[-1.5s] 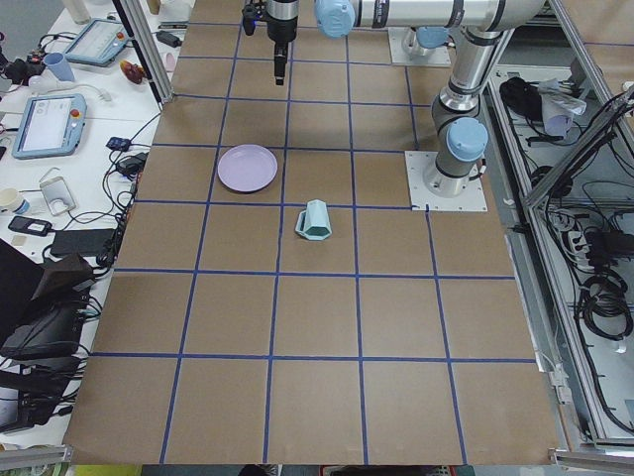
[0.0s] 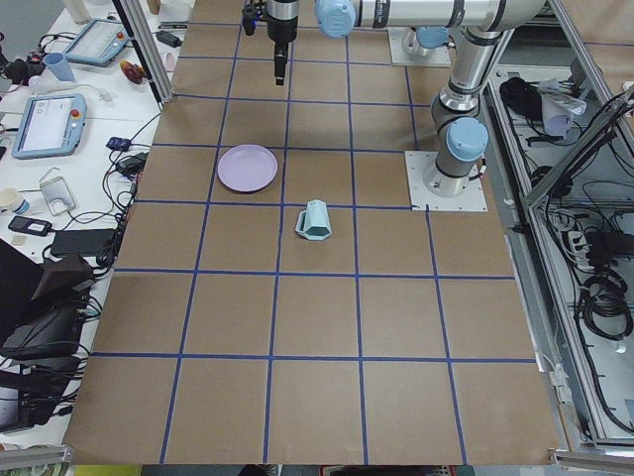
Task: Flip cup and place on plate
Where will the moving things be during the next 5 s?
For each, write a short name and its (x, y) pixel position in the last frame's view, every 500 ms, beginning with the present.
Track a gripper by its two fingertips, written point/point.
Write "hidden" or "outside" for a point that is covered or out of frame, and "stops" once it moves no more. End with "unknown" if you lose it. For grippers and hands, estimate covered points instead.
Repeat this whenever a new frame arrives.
robot's left gripper: (280, 86)/(282, 66) (279, 87)/(282, 66) (277, 98)/(279, 76) (281, 119)/(281, 95) (291, 151)/(291, 124) (298, 186)/(297, 156) (301, 206)/(300, 175) (305, 222)/(303, 190) (310, 233)/(308, 202) (313, 240)/(310, 211) (314, 243)/(312, 215)

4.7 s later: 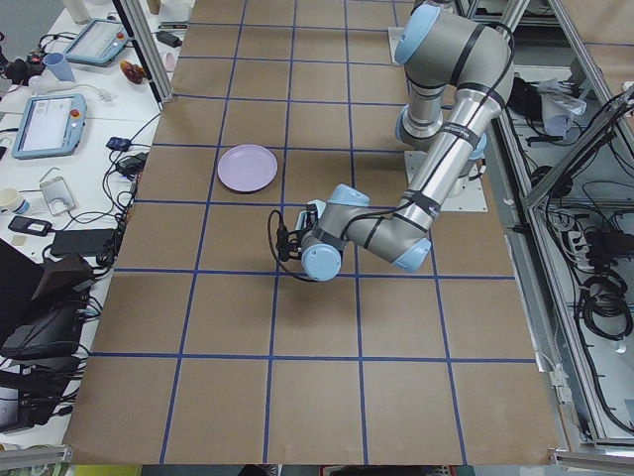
robot's left gripper: (313, 242)/(311, 213) (314, 240)/(312, 213) (314, 238)/(314, 212) (317, 233)/(318, 210) (319, 229)/(319, 206) (319, 225)/(320, 204) (319, 221)/(319, 205) (319, 214)/(319, 210) stops

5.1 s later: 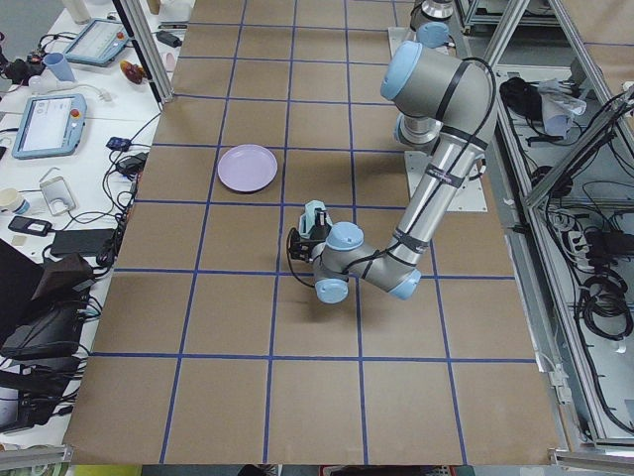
mint green faceted cup: (315, 219) hidden hidden hidden hidden (266, 149) (259, 152) (249, 155) (243, 157) stops
robot's left gripper: (318, 211)/(318, 209) (316, 207)/(316, 205) (312, 198)/(312, 196) (304, 175)/(304, 172) (291, 146)/(291, 143) (280, 133)/(280, 130) (267, 146)/(268, 144) (256, 151)/(257, 149) (252, 151)/(253, 149) (253, 155)/(254, 154) (257, 157)/(258, 156)

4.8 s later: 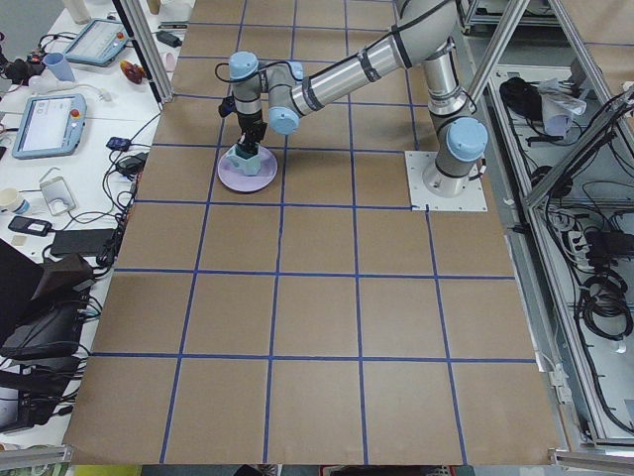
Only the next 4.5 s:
robot's left gripper: (255, 156)/(256, 155) (259, 158)/(260, 157) (259, 159)/(261, 156) (253, 161)/(266, 149) (249, 150)/(264, 136) (247, 128)/(262, 115) (258, 105)/(270, 90) (278, 80)/(283, 60) (286, 73)/(288, 53) (286, 75)/(288, 55)

